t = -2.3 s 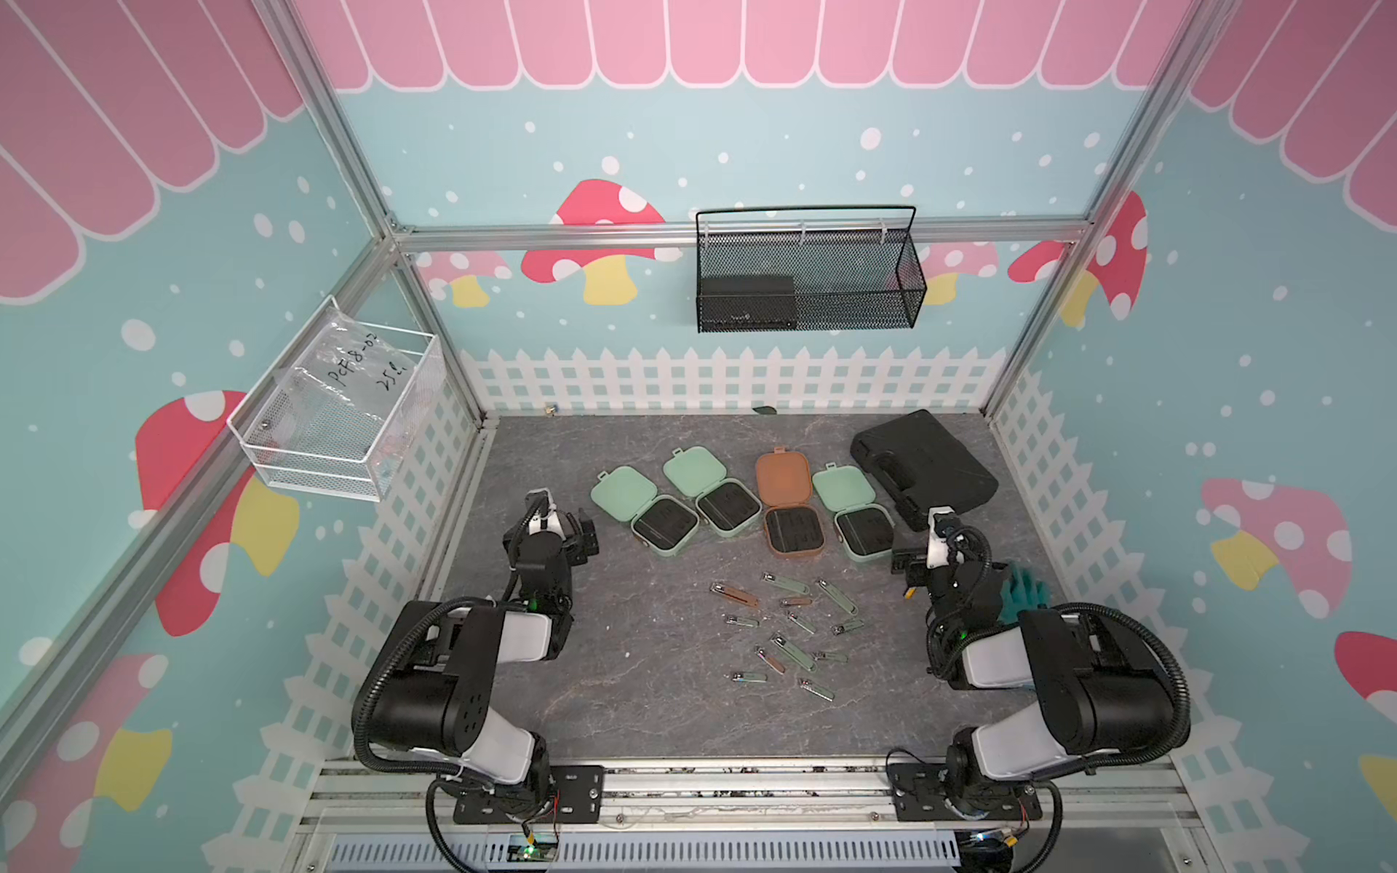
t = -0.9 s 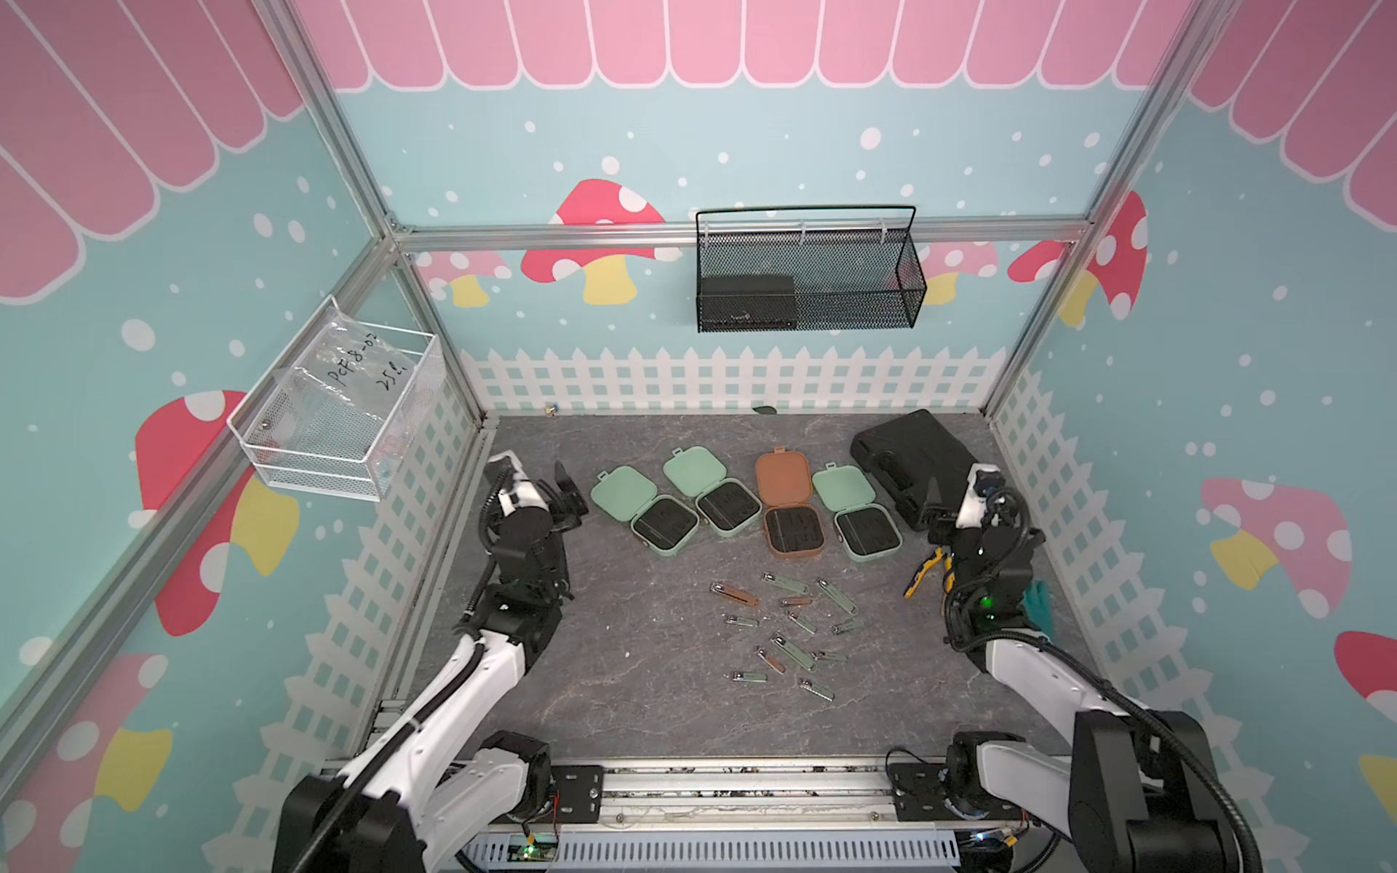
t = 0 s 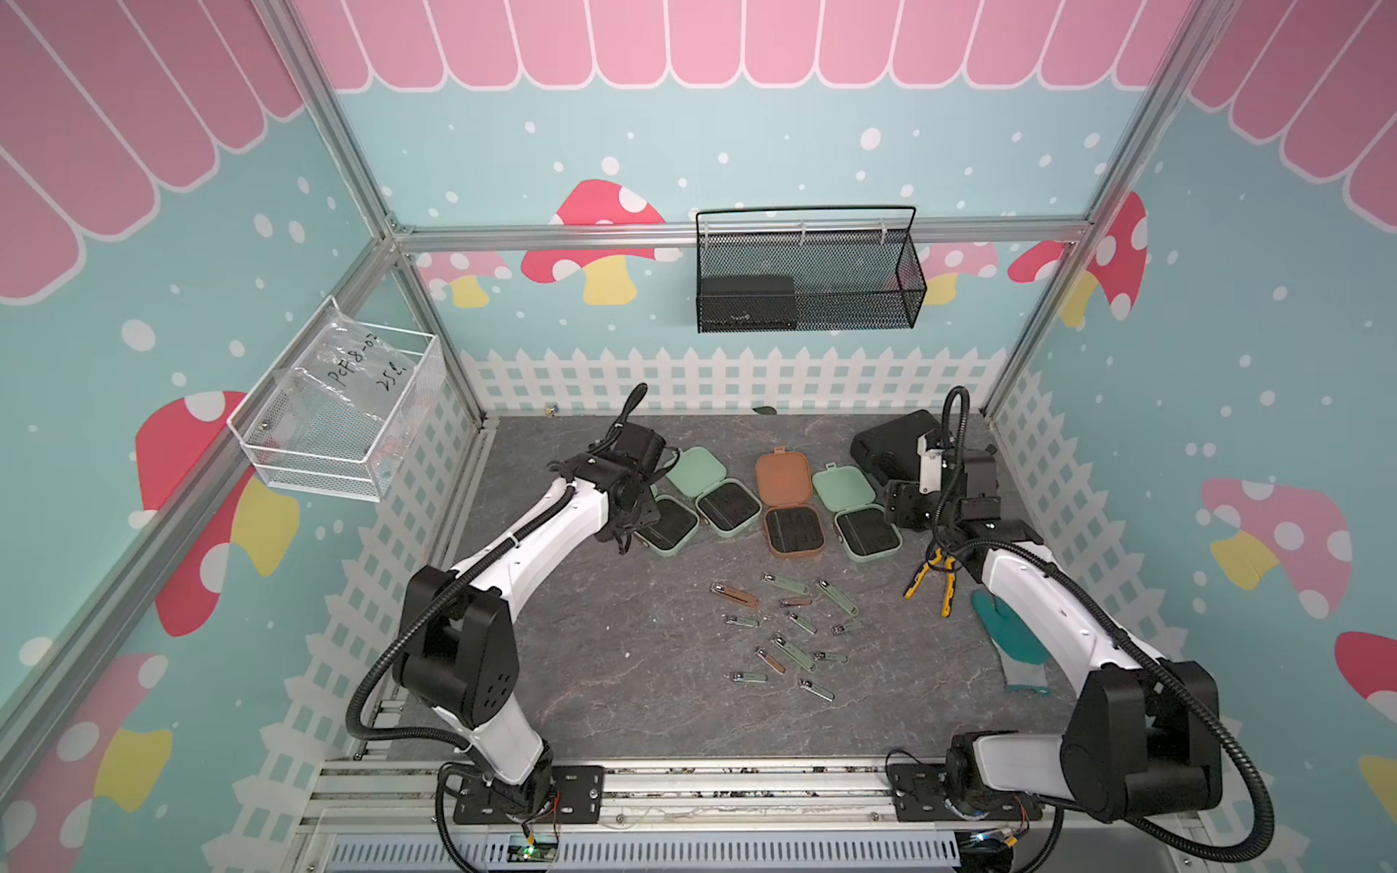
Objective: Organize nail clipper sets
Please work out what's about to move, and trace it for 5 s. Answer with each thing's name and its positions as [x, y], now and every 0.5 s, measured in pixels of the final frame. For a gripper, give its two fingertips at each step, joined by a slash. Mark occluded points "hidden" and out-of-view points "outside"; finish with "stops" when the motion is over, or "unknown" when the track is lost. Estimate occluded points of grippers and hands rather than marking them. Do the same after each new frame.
mint green clipper case: [644, 509] [644, 509] [644, 509] [644, 509] [642, 514] [635, 542] [645, 577] [657, 606] stops
robot's left gripper: [613, 524]/[639, 514] [635, 546]/[655, 535] [633, 545]/[650, 532] [636, 545]/[650, 535] [639, 541]/[643, 538] [620, 571]/[621, 570] [640, 637]/[640, 636] [639, 640]/[646, 635] [637, 619]/[661, 607] [619, 580]/[647, 569] [610, 578]/[639, 568]
robot's right gripper: [884, 491]/[923, 493] [844, 500]/[873, 497] [838, 507]/[865, 503] [839, 506]/[859, 503] [839, 509]/[852, 506] [835, 508]/[845, 506] [831, 515]/[841, 513] [826, 518]/[840, 515] [800, 545]/[819, 538] [774, 588]/[795, 572] [778, 593]/[796, 575]

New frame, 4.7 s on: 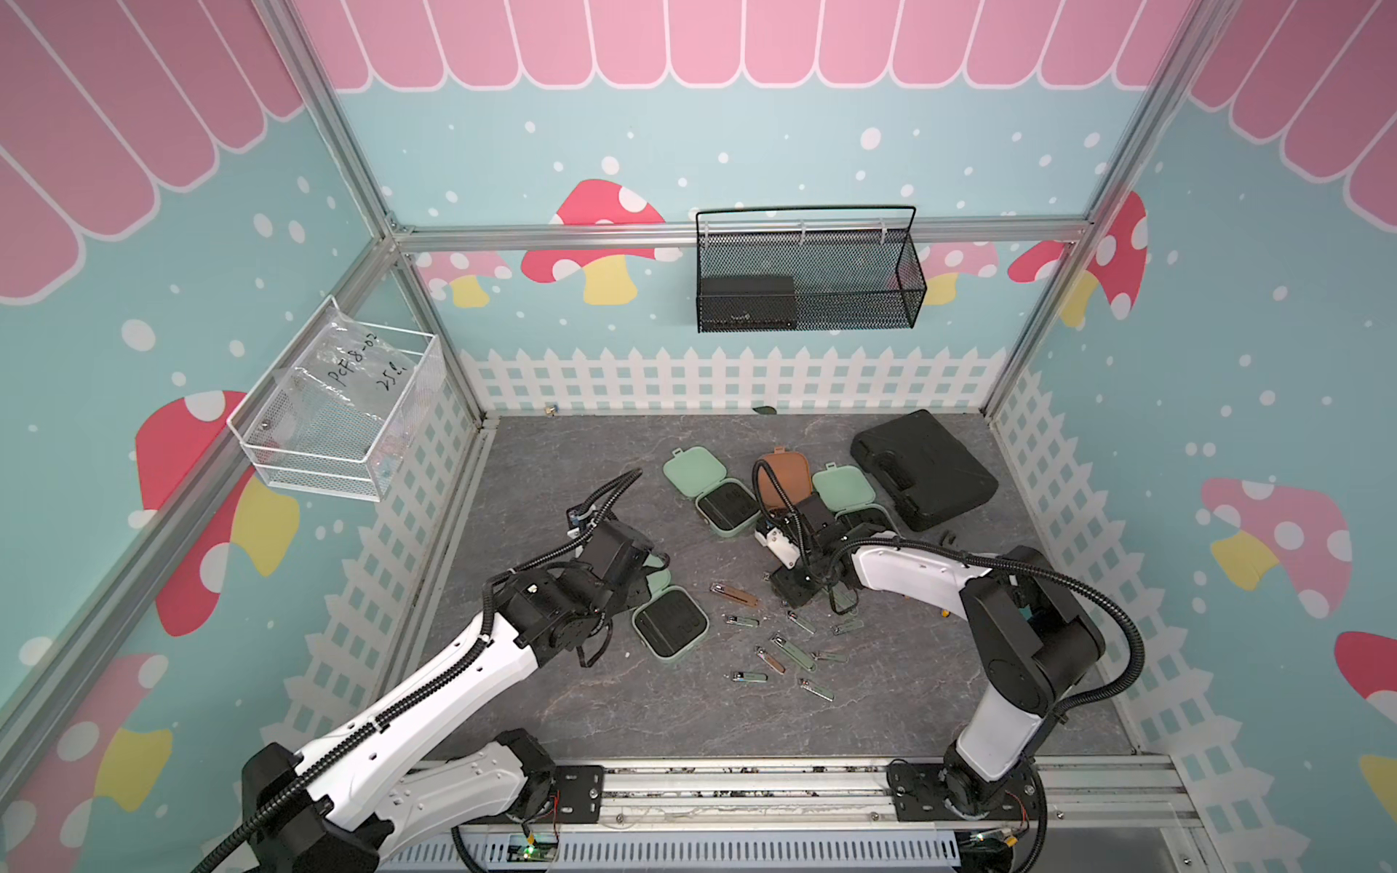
large green nail clipper: hidden hidden hidden hidden [701, 609] [667, 626] [666, 626] [666, 626] [668, 624] [670, 622] hidden
robot's left gripper: [610, 581]/[639, 570] [611, 577]/[639, 568] [614, 577]/[642, 567] [604, 578]/[629, 568] [582, 597]/[603, 586] [577, 610]/[596, 599] stops
robot's right gripper: [775, 591]/[795, 573] [776, 589]/[791, 574] [777, 592]/[785, 583] [774, 576]/[779, 571] [714, 598]/[720, 594] [662, 631]/[668, 627] [659, 625]/[665, 621] [660, 623]/[666, 620] stops

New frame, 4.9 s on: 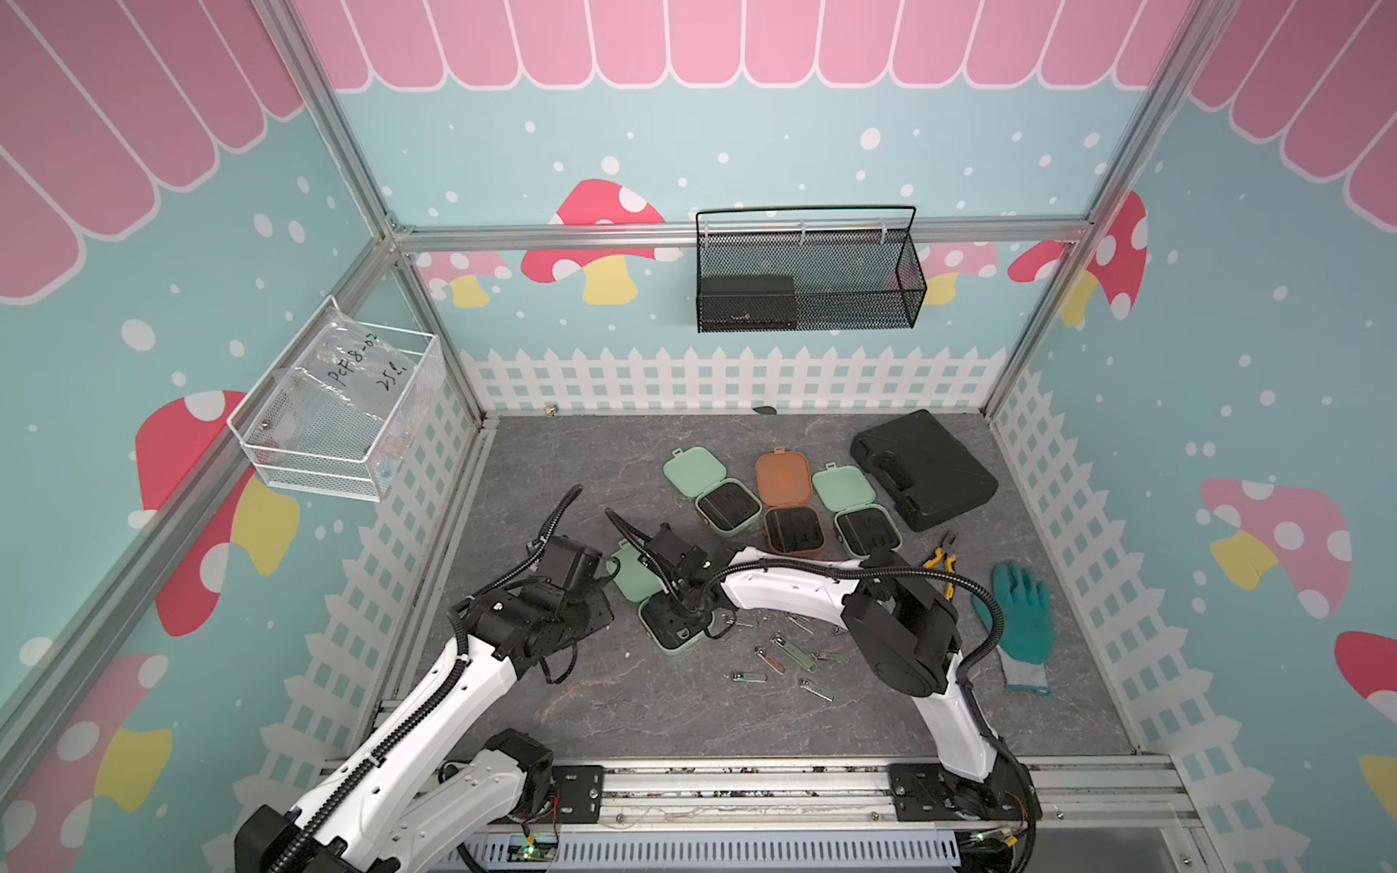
robot's left gripper: [581, 615]/[600, 605] [583, 617]/[601, 607] [585, 618]/[603, 608] [585, 618]/[604, 608] [589, 616]/[607, 607] [602, 612]/[617, 605] stops

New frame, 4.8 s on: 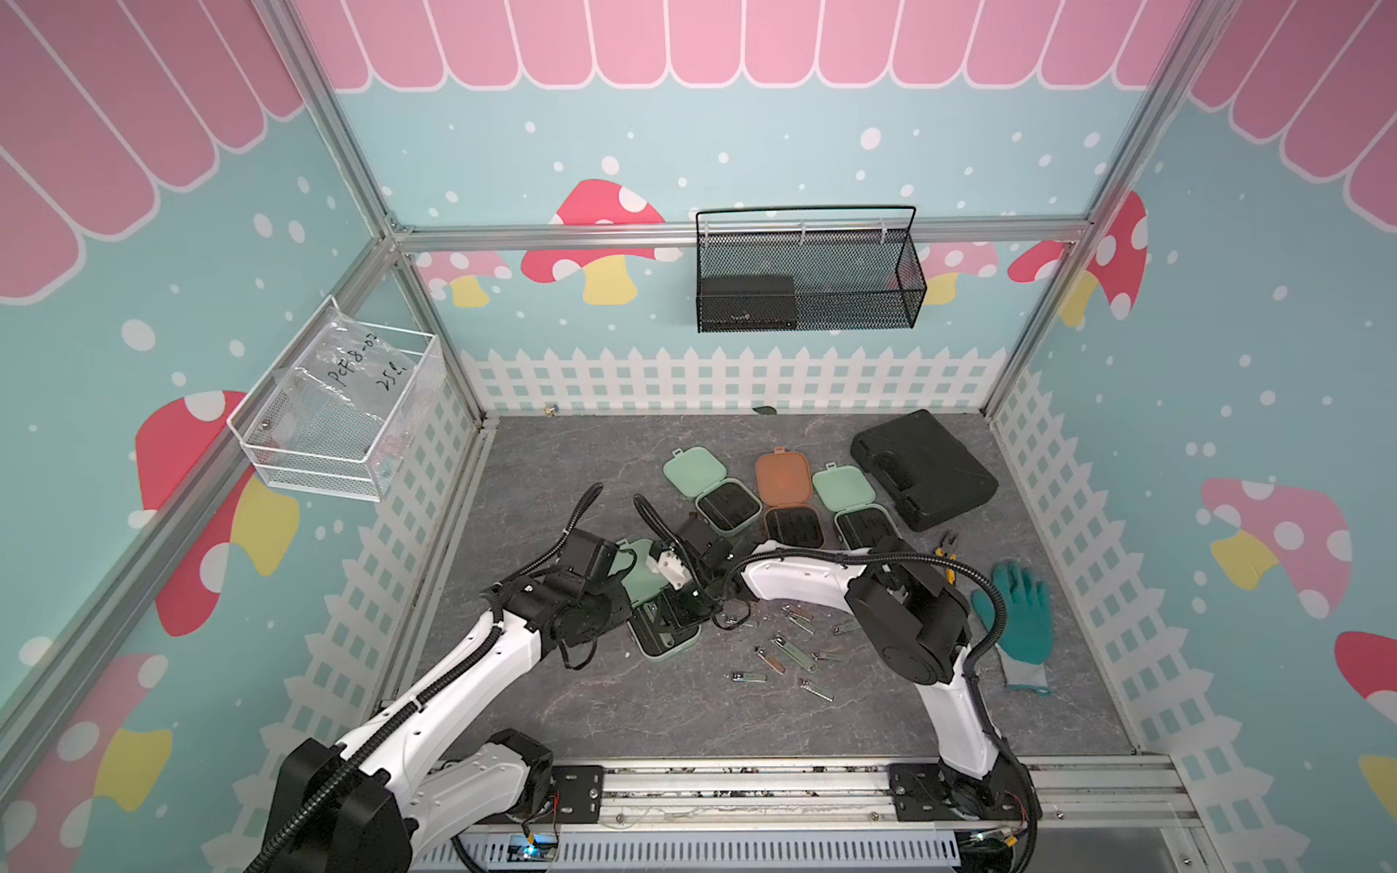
robot's left gripper: [609, 613]/[623, 606] [609, 619]/[622, 612] [611, 620]/[623, 614] [608, 623]/[618, 618] [600, 627]/[610, 622] [600, 625]/[610, 621] [604, 624]/[611, 620] [624, 616]/[624, 616] [634, 618]/[635, 618] stops
robot's right gripper: [656, 628]/[665, 625] [658, 627]/[665, 624] [659, 626]/[666, 623] [660, 629]/[667, 626] [656, 627]/[668, 621] [655, 624]/[669, 615] [657, 614]/[657, 614] [656, 612]/[656, 612] [671, 583]/[671, 582] [725, 596]/[726, 595] [754, 607]/[764, 598]

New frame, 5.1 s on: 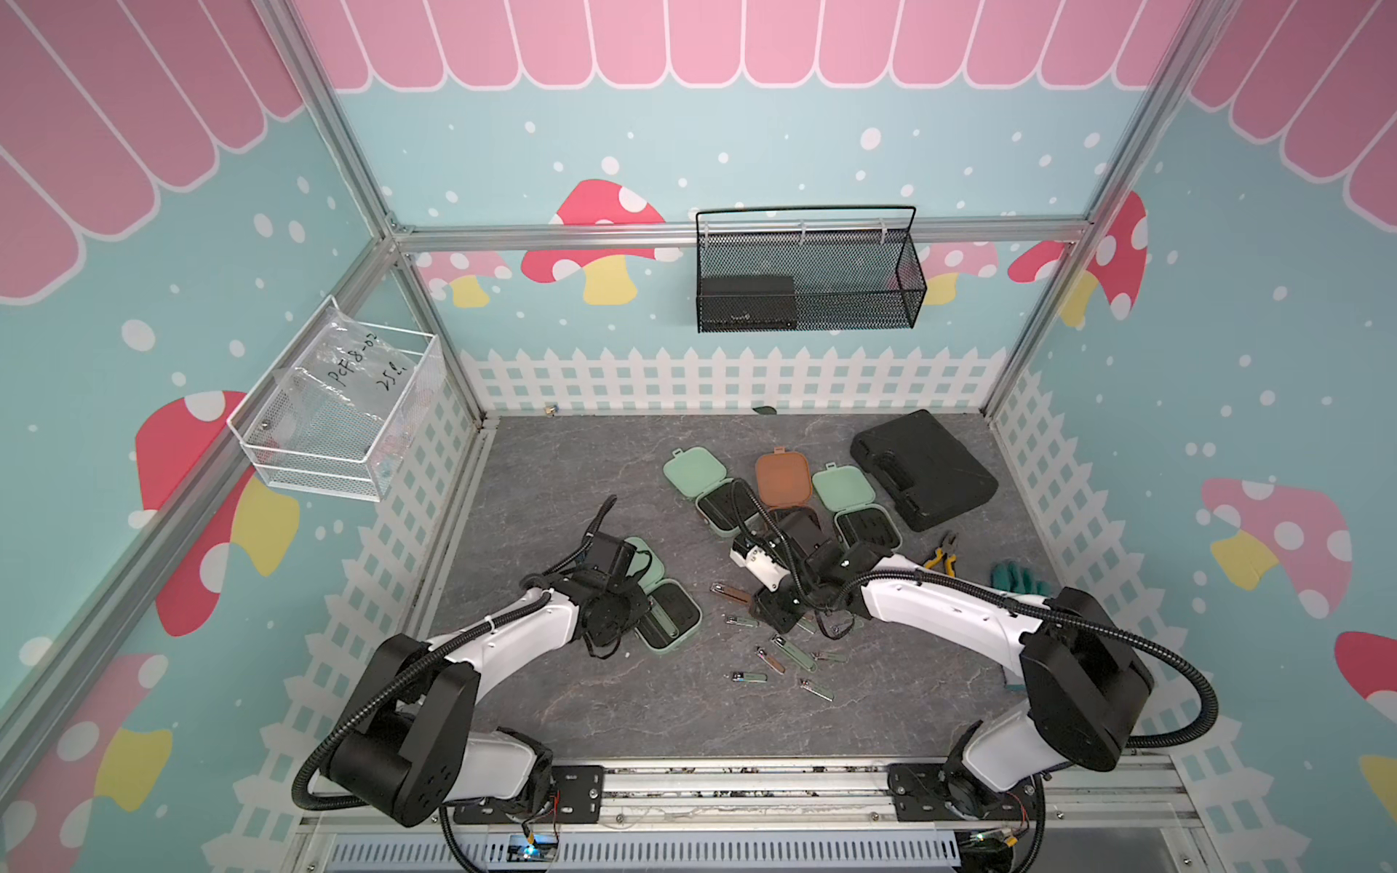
slim green nail clipper: [814, 690] [814, 690] [814, 690] hidden hidden hidden hidden hidden [688, 613] stops
robot's right gripper: [752, 613]/[764, 601] [764, 662]/[781, 642] [791, 681]/[824, 662] [804, 693]/[830, 680] [804, 690]/[818, 684] [810, 695]/[818, 691] [809, 692]/[813, 690] [751, 639]/[754, 636] [675, 616]/[679, 613] stops

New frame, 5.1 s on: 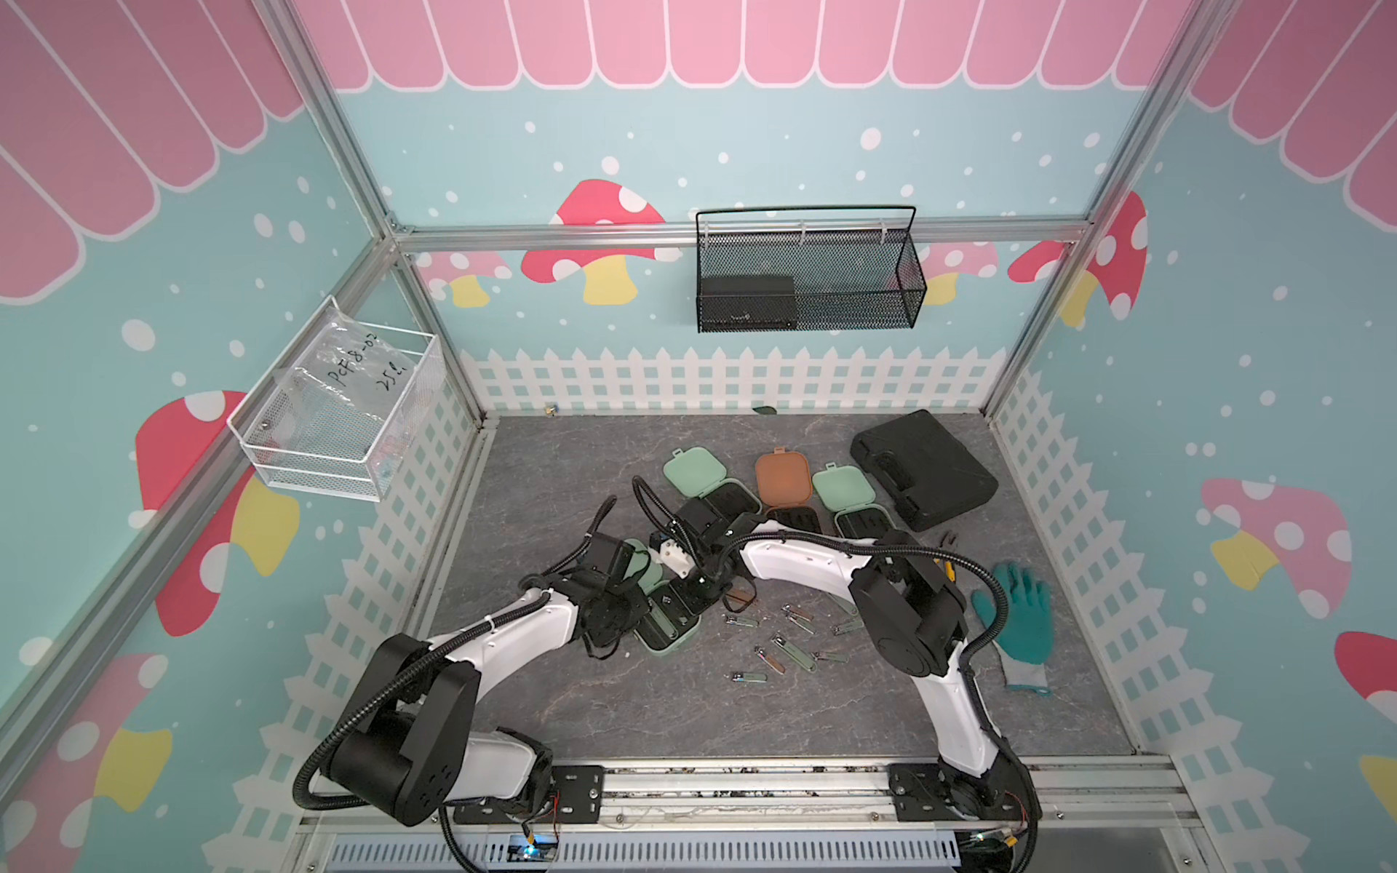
robot's right gripper: [674, 612]/[677, 610] [672, 615]/[675, 613] [674, 613]/[677, 611] [674, 613]/[677, 611] [672, 613]/[679, 609] [663, 596]/[676, 588] [731, 644]/[745, 625] [740, 676]/[750, 651] [747, 688]/[756, 664] [745, 680]/[747, 672] [728, 659]/[730, 654]

